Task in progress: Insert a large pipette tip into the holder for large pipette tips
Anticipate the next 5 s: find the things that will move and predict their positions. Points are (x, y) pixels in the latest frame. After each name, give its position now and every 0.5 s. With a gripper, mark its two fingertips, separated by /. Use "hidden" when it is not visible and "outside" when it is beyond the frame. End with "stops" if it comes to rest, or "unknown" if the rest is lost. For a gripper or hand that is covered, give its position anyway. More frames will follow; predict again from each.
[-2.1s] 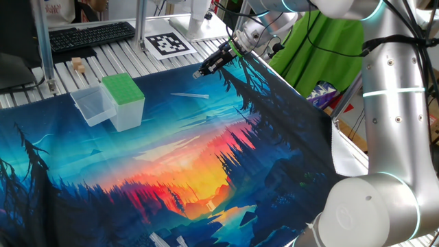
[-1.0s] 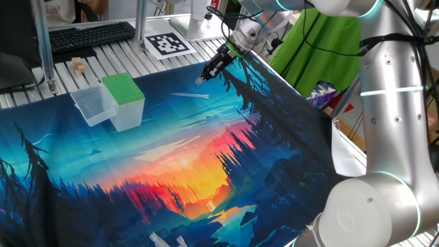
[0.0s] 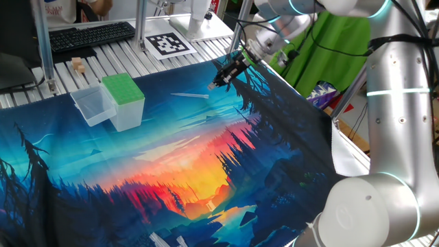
gripper: (209, 88)/(209, 88) (211, 89)/(211, 89) (212, 90)/(212, 90) (212, 90)/(212, 91) (211, 90)/(210, 94) (211, 91)/(210, 95) (210, 92)/(209, 97) stops

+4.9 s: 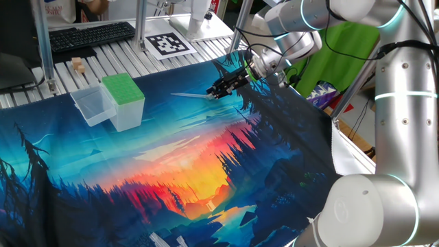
large translucent pipette tip: (191, 95) (191, 95) (190, 95) (190, 94) (190, 92) (189, 91) (192, 85) (195, 80) stops
gripper: (208, 93)/(207, 98) (207, 93)/(207, 99) (207, 94)/(207, 99) (207, 96)/(207, 97) (206, 95)/(206, 97) (207, 93)/(207, 94) (209, 88)/(209, 89) (214, 81)/(214, 82) stops

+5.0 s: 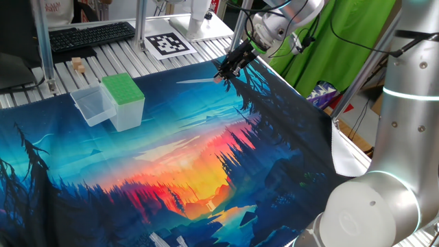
large translucent pipette tip: (198, 81) (198, 81) (197, 80) (198, 81) (198, 80) (199, 75) stops
gripper: (216, 78)/(216, 80) (216, 79)/(216, 80) (215, 78)/(216, 80) (216, 78)/(216, 80) (217, 74)/(218, 76) (218, 68)/(219, 70) (222, 64)/(222, 66) stops

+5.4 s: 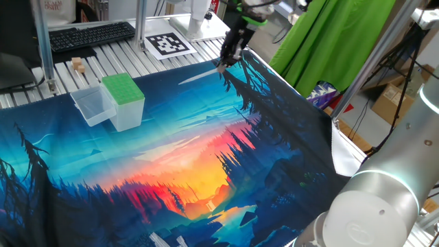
large translucent pipette tip: (200, 76) (187, 75) (176, 75) (171, 75) (168, 80) (168, 82) stops
gripper: (219, 67)/(220, 69) (206, 67)/(206, 69) (195, 67)/(195, 70) (190, 69)/(189, 72) (187, 74)/(186, 76) stops

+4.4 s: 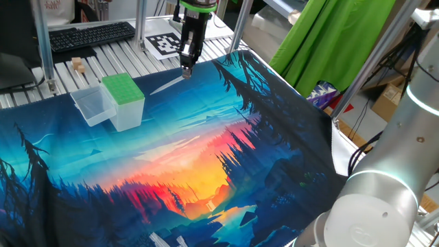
large translucent pipette tip: (169, 85) (168, 85) (164, 82) (158, 80) (153, 83) (148, 85) (147, 85) (144, 83) (142, 82) (139, 83) (137, 84)
gripper: (187, 74)/(186, 76) (187, 74)/(186, 76) (188, 75)/(187, 77) (175, 72)/(174, 74) (168, 72)/(167, 74) (163, 76)/(162, 78) (162, 73)/(160, 75) (159, 72)/(157, 74) (158, 71)/(156, 73) stops

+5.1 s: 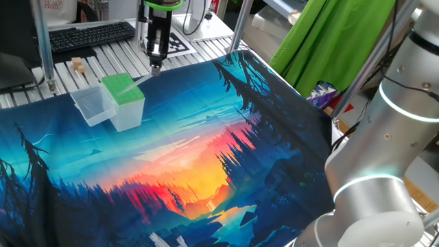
gripper: (156, 70)/(155, 72) (153, 69)/(154, 71) (154, 69)/(155, 72) (155, 65)/(156, 68) (157, 66)/(157, 68) (155, 66)/(156, 69) (155, 66)/(156, 68) (156, 66)/(157, 69) (156, 66)/(157, 69) (155, 66)/(156, 69) (148, 61)/(150, 64)

